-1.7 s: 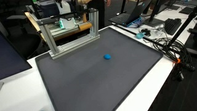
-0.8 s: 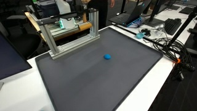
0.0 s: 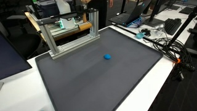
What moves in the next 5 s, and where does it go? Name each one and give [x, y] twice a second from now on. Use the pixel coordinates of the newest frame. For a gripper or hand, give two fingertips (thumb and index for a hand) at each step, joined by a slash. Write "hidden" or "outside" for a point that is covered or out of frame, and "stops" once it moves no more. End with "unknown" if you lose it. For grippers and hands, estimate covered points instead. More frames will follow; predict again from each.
gripper: outside outside [78, 1]/outside [79, 4]/[89, 2] [79, 6]/[89, 5] [78, 9]/[88, 7] [77, 9]/[87, 8] [77, 9]/[87, 8] [77, 9]/[88, 8] [79, 10]/[87, 9] [81, 10]/[86, 10]

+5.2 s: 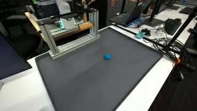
wooden roller: [86, 23] [94, 24] [100, 26] [103, 31] [105, 36] [106, 42] [107, 48] [107, 50] [108, 51] stops
human hand on the left: outside outside [119, 0]/[121, 5] outside outside outside outside outside outside [102, 1]/[102, 3] [101, 1]/[102, 4]
gripper: [81, 10]/[86, 9] [87, 6]/[93, 5] [98, 12]/[103, 11] [101, 19]/[106, 18] [101, 22]/[106, 20] [104, 29]/[108, 28] [105, 36]/[110, 34] [106, 39]/[110, 37] [106, 40]/[111, 38] stops

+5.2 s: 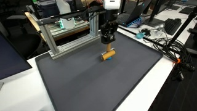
human hand on the left: [101, 1]/[102, 4] [100, 1]/[101, 5] [98, 1]/[100, 6] [97, 1]/[99, 6] [96, 1]/[97, 6] [96, 1]/[97, 6] [96, 1]/[96, 6] [95, 2]/[96, 7] [95, 2]/[95, 7] stops

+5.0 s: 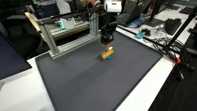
wooden roller: [107, 52] [107, 52] [107, 51] [106, 51] [106, 51] [106, 51] [104, 51] [91, 45] [97, 44] [103, 43] [104, 45]
gripper: [106, 41]/[110, 39] [105, 41]/[109, 39] [105, 41]/[109, 39] [105, 41]/[109, 39] [105, 41]/[109, 38] [105, 41]/[108, 38] [103, 40]/[107, 38] [92, 37]/[96, 35] [95, 34]/[98, 32] [104, 29]/[106, 27] [105, 30]/[106, 28]

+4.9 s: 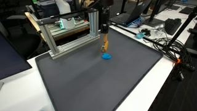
wooden roller: [105, 44] [103, 46] [104, 48] [105, 51] [105, 54] [106, 53] [106, 53] [107, 53] [107, 54] stops
gripper: [105, 30]/[106, 28] [104, 33]/[103, 30] [106, 34]/[104, 32] [108, 39]/[106, 36] [108, 42]/[106, 39] [108, 42]/[106, 39] [109, 42]/[107, 39] [109, 42]/[107, 39] [110, 42]/[108, 39] stops

